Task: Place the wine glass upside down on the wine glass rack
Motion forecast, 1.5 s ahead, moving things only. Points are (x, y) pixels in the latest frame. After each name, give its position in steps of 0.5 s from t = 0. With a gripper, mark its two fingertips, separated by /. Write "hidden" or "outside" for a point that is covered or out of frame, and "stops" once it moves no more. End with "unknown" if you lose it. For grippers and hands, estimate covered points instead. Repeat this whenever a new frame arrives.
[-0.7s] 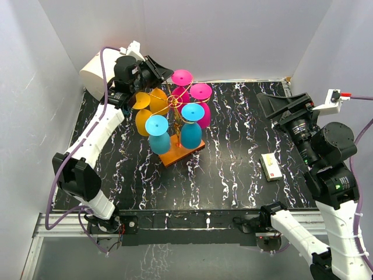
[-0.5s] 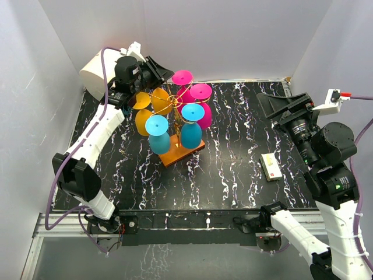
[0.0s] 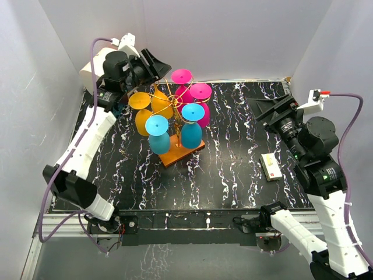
robot's left gripper: (162, 70)/(169, 67) (122, 108)/(143, 106) (88, 135)/(113, 135) (78, 137)/(104, 139)
robot's right gripper: (248, 99)/(257, 107) (250, 109)/(262, 118) (256, 125)/(269, 134) (278, 129)/(291, 137)

